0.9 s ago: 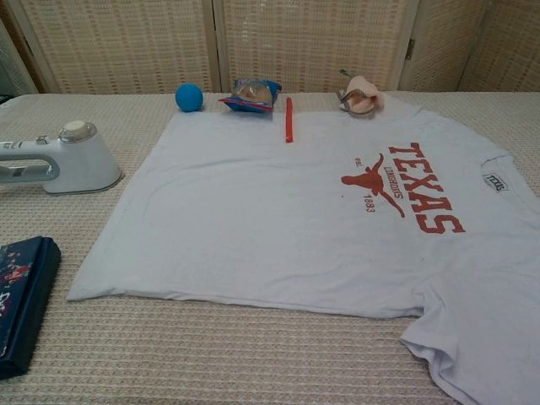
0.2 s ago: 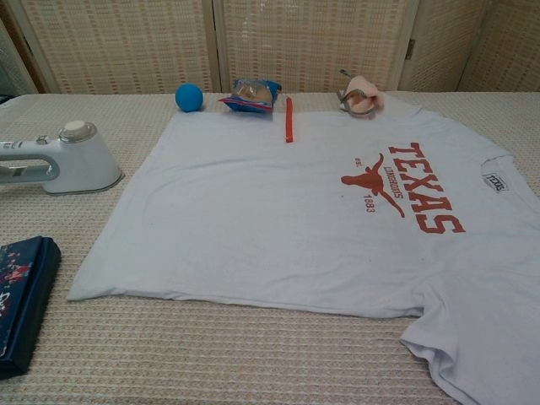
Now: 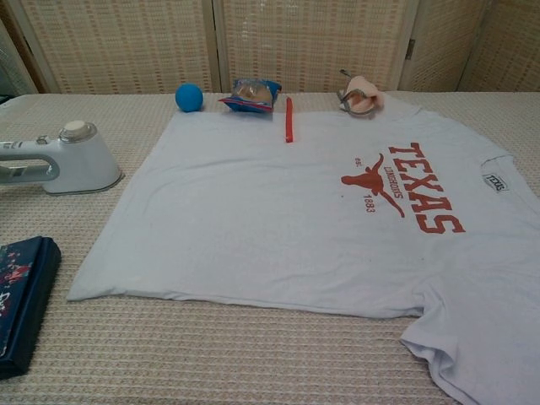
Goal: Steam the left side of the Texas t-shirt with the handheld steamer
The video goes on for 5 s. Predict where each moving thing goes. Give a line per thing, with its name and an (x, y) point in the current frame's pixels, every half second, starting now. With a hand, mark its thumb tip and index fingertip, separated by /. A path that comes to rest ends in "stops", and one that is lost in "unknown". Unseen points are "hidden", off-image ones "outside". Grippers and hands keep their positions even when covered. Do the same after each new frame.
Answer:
white handheld steamer: (67, 162) (67, 162) (67, 162) (71, 162) (78, 154) (93, 119) (180, 156) (222, 199) (203, 196) (142, 177) (124, 147)
dark blue floral case: (21, 300) (21, 300) (21, 300) (21, 300) (21, 300) (21, 300) (21, 302) (20, 302) (21, 302) (23, 290) (24, 283)
left robot hand: outside (29, 165)/(44, 110) (44, 167)/(54, 129) (52, 168)/(58, 136) (60, 161)/(64, 132) (73, 128)/(77, 94) (154, 156)/(167, 123) (197, 196)/(212, 161) (181, 196)/(193, 163) (121, 179)/(130, 148) (103, 155)/(110, 121)
right robot hand: outside outside outside outside outside (538, 236)/(527, 186) (519, 306)/(458, 258) (512, 329)/(442, 281) (513, 330)/(443, 283) (512, 327)/(442, 280) (513, 324)/(443, 277)

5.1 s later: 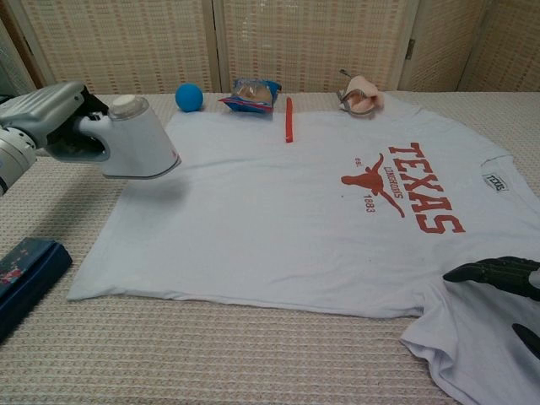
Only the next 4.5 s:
white handheld steamer: (123, 141) (171, 165) (190, 191) (202, 231) (193, 230) (116, 169) (80, 165) (69, 169) stops
left robot hand: (101, 149)/(109, 115) (151, 168)/(159, 137) (169, 192)/(181, 161) (172, 226)/(195, 193) (164, 223)/(186, 189) (93, 170)/(106, 139) (61, 167)/(75, 130) (46, 169)/(55, 106) (24, 186)/(35, 112) outside
right robot hand: (513, 324)/(443, 277) (517, 323)/(447, 276) (513, 322)/(445, 276) (516, 325)/(445, 277) (521, 322)/(451, 274) (537, 270)/(472, 224) (538, 255)/(480, 209) (538, 246)/(489, 201) (538, 218)/(518, 171) outside

